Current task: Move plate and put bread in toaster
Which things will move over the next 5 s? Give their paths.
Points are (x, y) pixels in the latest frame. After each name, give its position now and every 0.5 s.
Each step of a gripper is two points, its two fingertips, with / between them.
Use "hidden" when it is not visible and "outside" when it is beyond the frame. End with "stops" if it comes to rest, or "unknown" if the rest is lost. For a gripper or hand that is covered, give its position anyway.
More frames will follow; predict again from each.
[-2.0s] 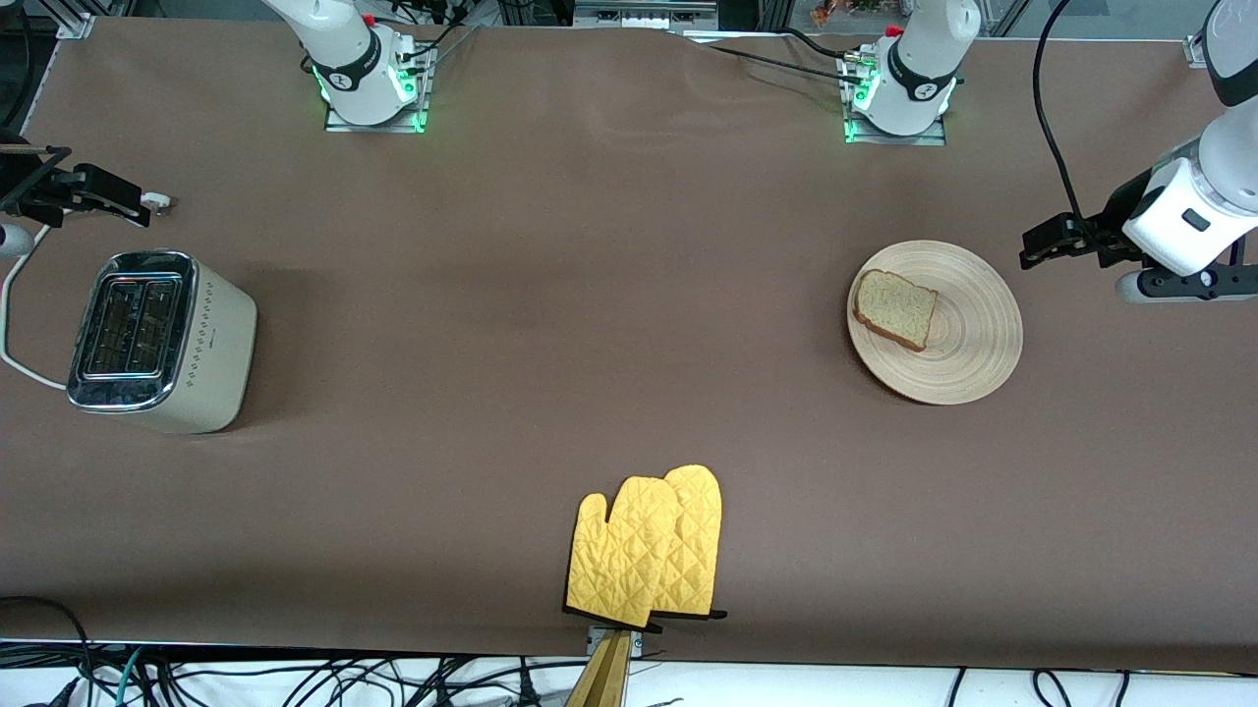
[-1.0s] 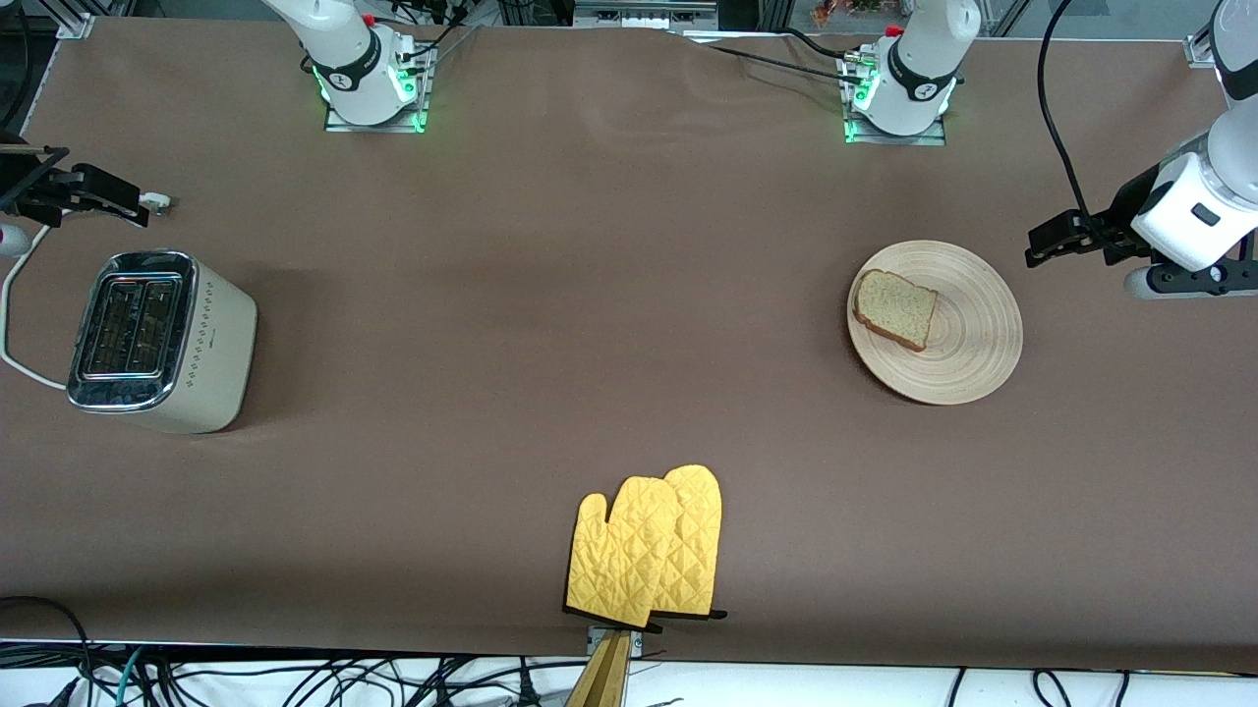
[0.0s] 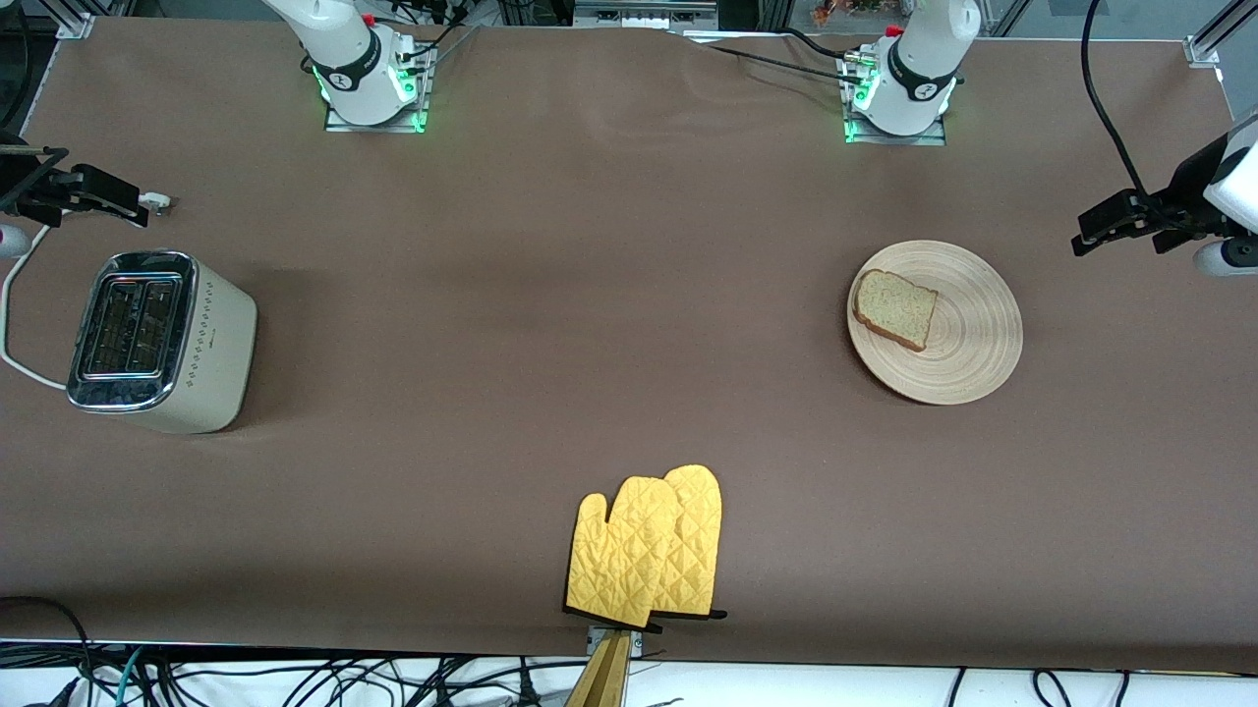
robot's left gripper: (1077, 248)/(1152, 245) (1090, 250)/(1165, 247) (1104, 246)/(1182, 242) (1108, 238)/(1186, 234) (1106, 237)/(1184, 234) (1106, 235)/(1185, 231) (1107, 234)/(1187, 231) (1097, 241)/(1174, 237) (1083, 297)/(1143, 294) (1060, 315)/(1093, 326) (1024, 316)/(1043, 333)

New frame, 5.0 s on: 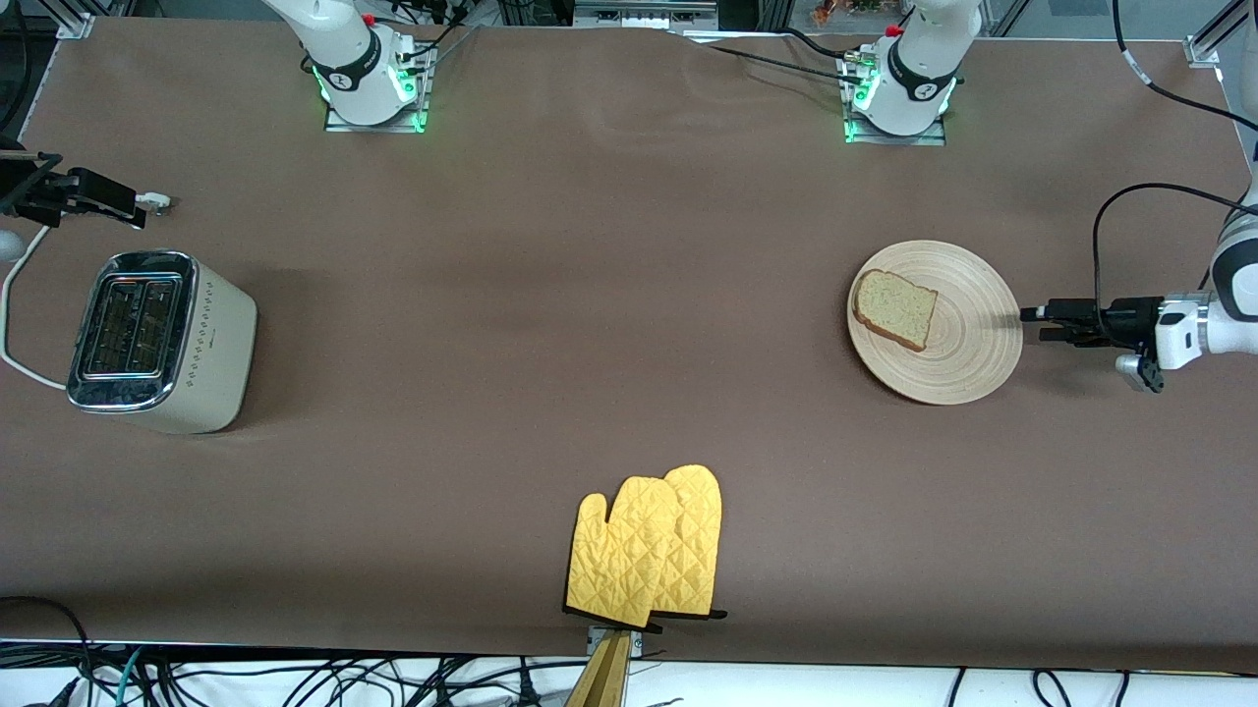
round wooden plate: (934, 322) (934, 322) (934, 322) (934, 322) (934, 324) (911, 330) (810, 330) (709, 330) (629, 333) (603, 340) (605, 347)
slice of bread: (894, 308) (894, 308) (896, 308) (898, 309) (896, 310) (872, 314) (772, 315) (673, 316) (595, 323) (569, 332) (573, 339)
robot's left gripper: (1022, 316)/(1040, 333) (1002, 312)/(1018, 329) (986, 314)/(992, 320) (986, 315)/(988, 318) (989, 320)/(992, 323) (978, 324)/(980, 326) (918, 334)/(920, 335) (779, 332)/(782, 335) (682, 327)/(686, 329) (662, 330)/(666, 331) (672, 340)/(681, 343)

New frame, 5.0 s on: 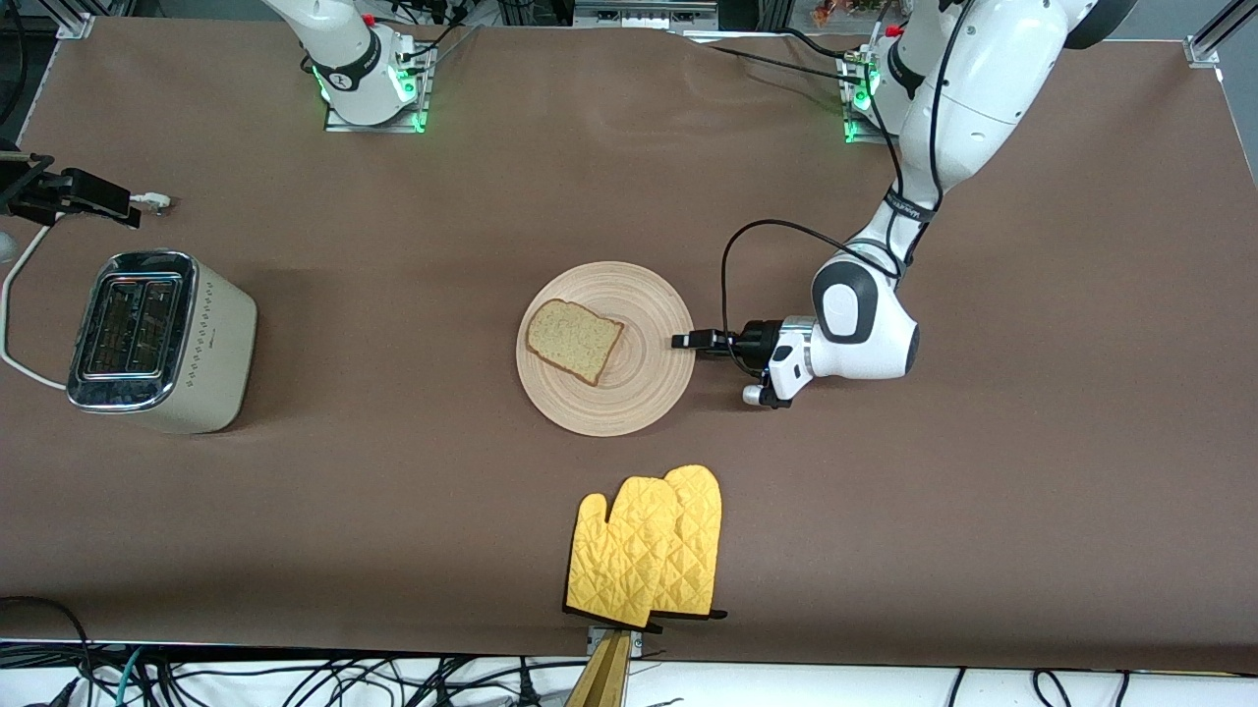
robot's left gripper: (672, 341)/(683, 344) (711, 352)/(734, 357) (819, 329)/(855, 338) (926, 279)/(986, 297) (988, 257)/(1055, 277) (1020, 226)/(1095, 232) (1026, 222)/(1101, 224) (1040, 224)/(1116, 224) (1051, 231)/(1128, 230) stops
robot's right gripper: (56, 217)/(134, 220) (56, 217)/(134, 220) (56, 217)/(134, 220) (56, 217)/(134, 220) (59, 217)/(137, 219) (165, 234)/(234, 234) (312, 262)/(374, 284) (412, 279)/(462, 310) (461, 294)/(491, 316) (518, 296)/(546, 314) (534, 302)/(558, 317)

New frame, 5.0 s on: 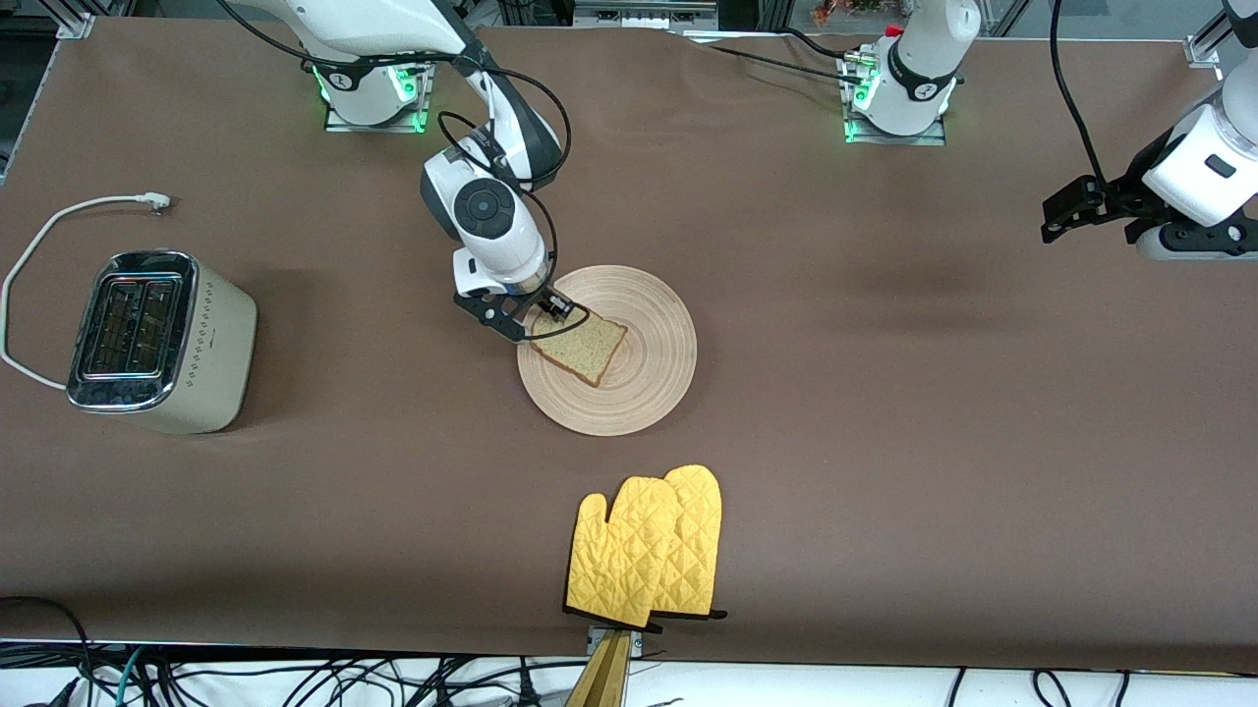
slice of bread: (578, 342) (578, 342) (571, 344) (430, 324) (284, 297) (196, 277) hidden hidden hidden hidden hidden
robot's right gripper: (533, 302)/(557, 317) (548, 312)/(556, 317) (544, 314)/(547, 315) (424, 304)/(427, 305) (218, 278)/(222, 278) (94, 253)/(99, 254) (31, 286)/(36, 286) (32, 296)/(37, 296) (37, 303)/(41, 304) (50, 312)/(54, 313) (41, 314)/(76, 316)

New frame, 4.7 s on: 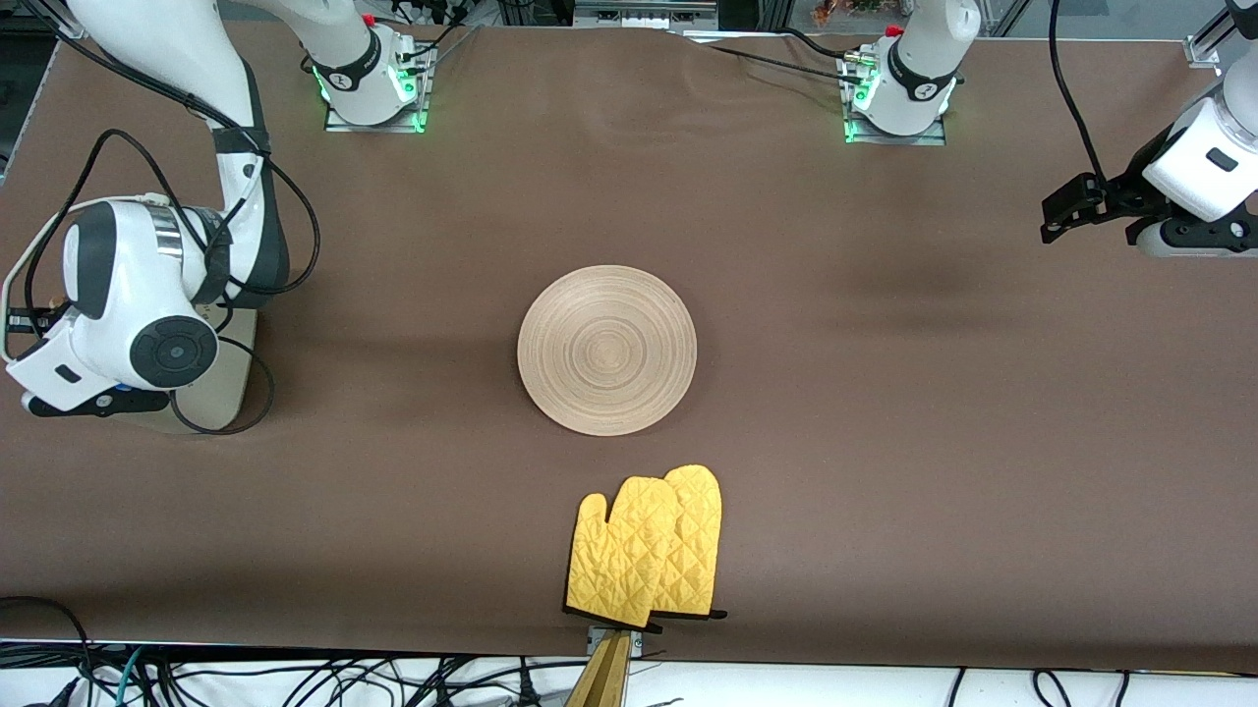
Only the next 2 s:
robot's right gripper: (56, 315)/(60, 315) (27, 314)/(94, 318) (59, 293)/(149, 305) (102, 263)/(177, 277) (134, 283)/(209, 286)

